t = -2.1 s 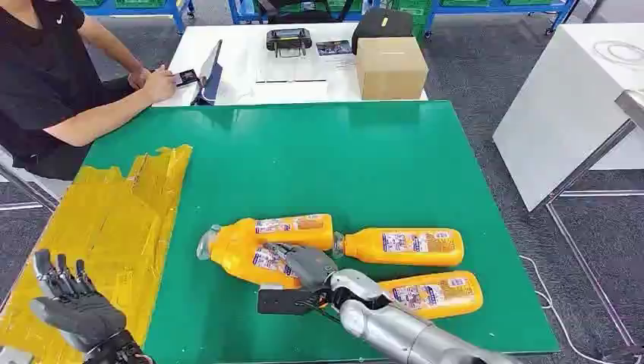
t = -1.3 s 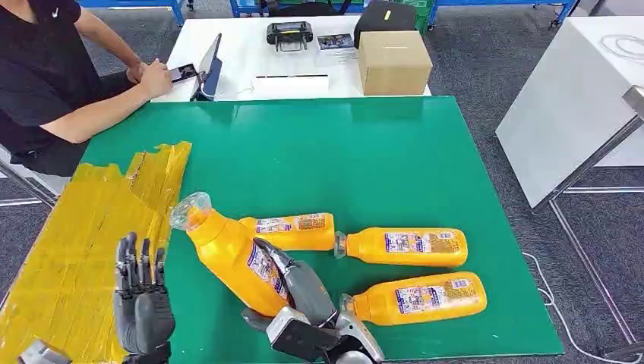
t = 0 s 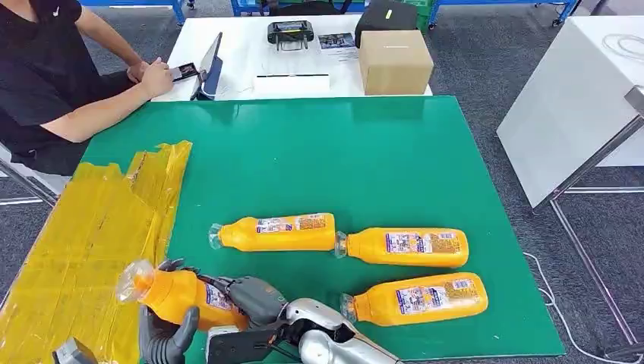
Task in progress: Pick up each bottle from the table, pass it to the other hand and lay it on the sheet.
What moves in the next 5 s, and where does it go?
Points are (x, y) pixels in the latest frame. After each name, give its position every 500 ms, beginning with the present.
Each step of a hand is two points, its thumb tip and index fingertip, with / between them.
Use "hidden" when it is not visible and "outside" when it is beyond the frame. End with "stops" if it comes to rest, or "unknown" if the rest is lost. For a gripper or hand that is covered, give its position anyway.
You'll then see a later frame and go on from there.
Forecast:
orange detergent bottle: (183, 297) (183, 297) (133, 251) (128, 257) (138, 266) (131, 279) (101, 288) (103, 298) (103, 295) (38, 280) (19, 157)
orange detergent bottle: (275, 232) (275, 232) (275, 232) (275, 232) (275, 232) (275, 232) (274, 232) (274, 230) (264, 253) (259, 245) (227, 209)
black smartphone: (181, 73) (181, 73) (181, 73) (181, 73) (181, 73) (179, 76) (176, 81) (177, 81) (173, 83) (172, 83) (172, 75)
left robot hand: (194, 310)/(193, 269) (194, 308)/(193, 269) (168, 255)/(109, 236) (173, 263)/(169, 219) (182, 274)/(183, 233) (173, 295)/(183, 246) (145, 314)/(157, 254) (140, 326)/(163, 266) (160, 295)/(202, 230) (151, 256)/(180, 213) (129, 274)/(143, 223)
right robot hand: (213, 332)/(199, 277) (211, 330)/(199, 276) (248, 263)/(241, 197) (262, 233)/(254, 170) (275, 242)/(259, 184) (299, 259)/(273, 210) (317, 263)/(288, 215) (322, 260)/(292, 212) (310, 283)/(288, 233) (302, 273)/(289, 229) (267, 254)/(263, 202)
human hand on the left: (160, 59)/(172, 71) (158, 58)/(169, 70) (163, 60)/(175, 72) (153, 56)/(166, 67) (160, 59)/(171, 71) (162, 63)/(174, 74) (156, 64)/(169, 75) (151, 57)/(166, 68) (76, 238)/(53, 260) outside (27, 141)/(44, 179)
human hand on the right: (152, 66)/(147, 81) (152, 66)/(147, 81) (154, 66)/(149, 81) (152, 66)/(147, 81) (153, 67)/(148, 82) (153, 70)/(148, 84) (153, 74)/(148, 89) (157, 76)/(152, 92) (161, 76)/(152, 99) (160, 76)/(151, 99) (161, 66)/(150, 89)

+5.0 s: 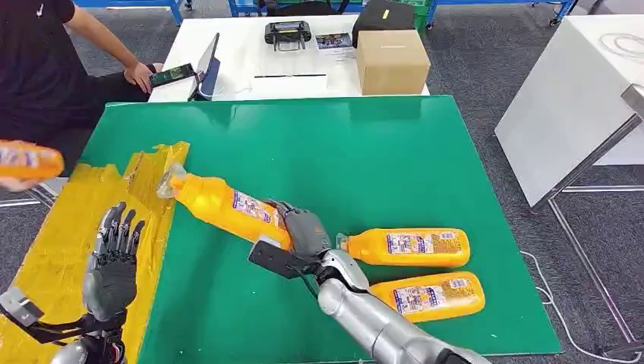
orange detergent bottle: (12, 161) (123, 105) (153, 90) stops
orange detergent bottle: (229, 209) (185, 211) (164, 234) (152, 264) (149, 274) (141, 282) (151, 263) (126, 267) (115, 272) (118, 265) (112, 267)
left robot hand: (128, 274)/(142, 222) (147, 281)/(155, 235) (160, 288)/(165, 239) (172, 293)/(172, 239) (175, 295)/(177, 239) (166, 299)/(172, 255) (180, 276)/(156, 236) (154, 281)/(149, 238) (139, 292)/(145, 247) (125, 308)/(131, 251) (104, 323)/(102, 263)
right robot hand: (270, 253)/(266, 202) (228, 263)/(231, 202) (213, 281)/(213, 222) (208, 302)/(201, 248) (204, 309)/(197, 255) (198, 315)/(189, 260) (221, 286)/(214, 218) (279, 265)/(266, 193) (310, 259)/(294, 190) (342, 271)/(322, 206) (397, 305)/(374, 236)
human hand on the left: (20, 143)/(38, 182) (122, 123)/(133, 143) (154, 96)/(165, 110) (160, 65)/(175, 79) (157, 56)/(169, 70) (158, 57)/(168, 70) (156, 57)/(167, 70) (155, 56)/(166, 69) (161, 57)/(171, 70) stops

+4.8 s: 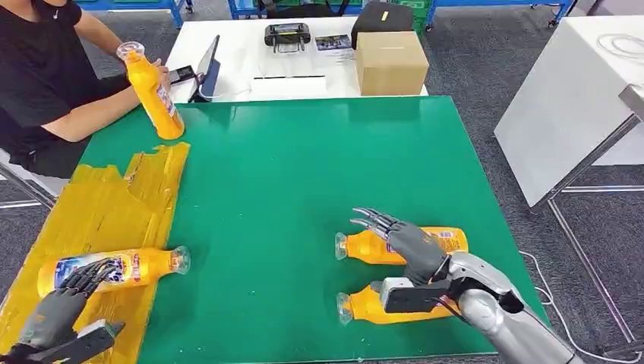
orange detergent bottle: (153, 90) (153, 90) (153, 90) (153, 90) (153, 90) (153, 90) (153, 90) (165, 87) (176, 84) stops
orange detergent bottle: (112, 270) (113, 261) (115, 266) (116, 265) (110, 261) (2, 256) (81, 141) (129, 91) (146, 87) stops
orange detergent bottle: (416, 299) (416, 299) (416, 299) (416, 299) (416, 299) (416, 299) (416, 299) (415, 301) (408, 294) (401, 288) (393, 286)
left robot hand: (122, 325)/(115, 266) (68, 319)/(75, 257) (50, 310)/(60, 245) (54, 298)/(65, 235) (68, 284)/(80, 225) (73, 282)/(88, 223) (79, 278)/(95, 221) (88, 272)/(105, 217) (99, 264)/(115, 211) (105, 259)/(122, 208) (109, 256)/(126, 206)
right robot hand: (371, 286)/(350, 220) (447, 345)/(421, 267) (498, 360)/(454, 280) (513, 352)/(466, 272) (498, 342)/(459, 276) (493, 344)/(454, 284) (480, 332)/(452, 276) (456, 325)/(436, 273) (429, 314)/(414, 266) (417, 307)/(403, 263) (410, 305)/(396, 262)
human hand on the left: (160, 59)/(170, 72) (161, 55)/(173, 68) (94, 153)/(92, 169) (100, 224)/(89, 246) (93, 239)/(55, 267) outside (114, 115)/(127, 130) (125, 105)/(134, 123) (143, 69)/(155, 84) (146, 60)/(161, 72) (146, 61)/(161, 73)

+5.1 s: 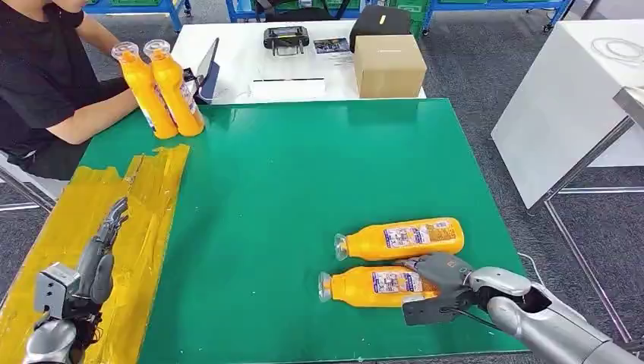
orange detergent bottle: (391, 286) (319, 243) (284, 199) (235, 200) (197, 228) (191, 243) (184, 259) (173, 251) (133, 272) (113, 281) (114, 277)
left robot hand: (110, 255)/(127, 206) (129, 253)/(148, 213) (163, 249)/(176, 208) (202, 257)/(203, 215) (216, 266)/(206, 226) (214, 272)/(206, 234) (211, 277)/(205, 241) (197, 266)/(180, 225) (159, 285)/(157, 242) (146, 296)/(147, 244) (149, 294)/(146, 239)
right robot hand: (409, 305)/(394, 262) (341, 295)/(342, 232) (296, 263)/(310, 199) (254, 268)/(269, 203) (226, 293)/(234, 226) (221, 305)/(227, 239) (216, 317)/(219, 252) (250, 298)/(245, 227) (316, 272)/(311, 201) (386, 263)/(375, 195) (423, 260)/(406, 196)
human hand on the left: (146, 61)/(161, 73) (148, 58)/(163, 70) (148, 58)/(163, 70) (148, 57)/(163, 69) (148, 57)/(163, 69) (147, 57)/(163, 69) (147, 57)/(162, 69) (147, 57)/(162, 69) (147, 57)/(162, 69) (152, 59)/(167, 71) (122, 92)/(132, 107)

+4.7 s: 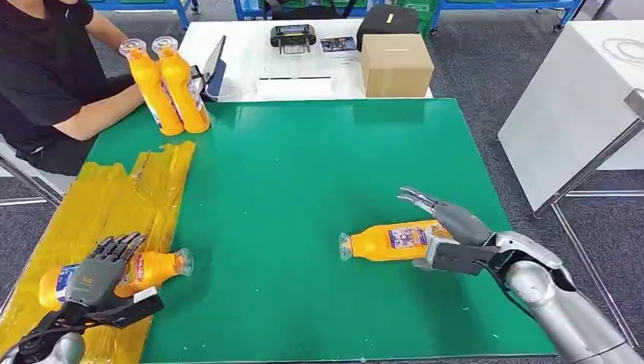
orange detergent bottle: (114, 278) (115, 276) (116, 276) hidden hidden hidden (51, 117) (114, 91) stops
orange detergent bottle: (404, 239) (404, 239) (404, 239) (402, 240) (399, 240) (376, 242) (291, 233) (256, 210) (233, 216) (200, 240) (187, 251)
left robot hand: (149, 295)/(144, 236) (148, 294)/(147, 240) (148, 289)/(150, 239) (146, 267)/(156, 216) (144, 244)/(162, 194) (134, 224)/(165, 175) (120, 227)/(165, 186) (154, 246)/(179, 213) (182, 260)/(190, 219) (202, 272)/(211, 222) (207, 278)/(216, 233)
right robot hand: (414, 262)/(397, 196) (429, 259)/(412, 197) (441, 257)/(424, 199) (439, 260)/(425, 208) (437, 263)/(426, 216) (415, 270)/(407, 226) (327, 277)/(329, 226) (284, 269)/(297, 213) (267, 275)/(279, 217) (247, 295)/(251, 236) (236, 306)/(238, 246)
human hand on the left: (155, 60)/(170, 72) (100, 113)/(106, 129) (55, 156)/(54, 175) outside outside outside (52, 120)/(71, 149) (113, 114)/(126, 131) (118, 95)/(129, 115) (138, 70)/(152, 84) (142, 65)/(157, 77)
human hand on the right: (162, 67)/(154, 84) (164, 68)/(156, 86) (165, 69)/(156, 87) (160, 71)/(151, 89) (155, 73)/(146, 92) (151, 73)/(142, 93) (153, 68)/(144, 87) stops

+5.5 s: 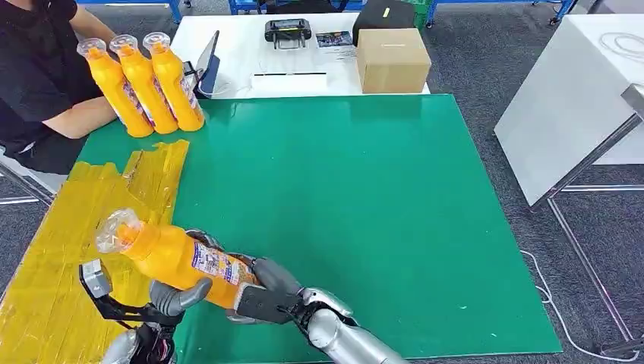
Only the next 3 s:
orange detergent bottle: (178, 258) (178, 249) (137, 257) (87, 293) (91, 304) (98, 313) (100, 317)
left robot hand: (208, 282)/(217, 246) (204, 271)/(198, 232) (155, 277)/(146, 231) (107, 310)/(117, 265) (120, 323)/(122, 268) (130, 338)/(130, 277) (132, 346)/(134, 286)
right robot hand: (227, 315)/(229, 254) (238, 306)/(238, 241) (287, 279)/(279, 213) (343, 259)/(318, 196) (347, 255)/(321, 193) (345, 251)/(319, 190) (343, 248)/(318, 188)

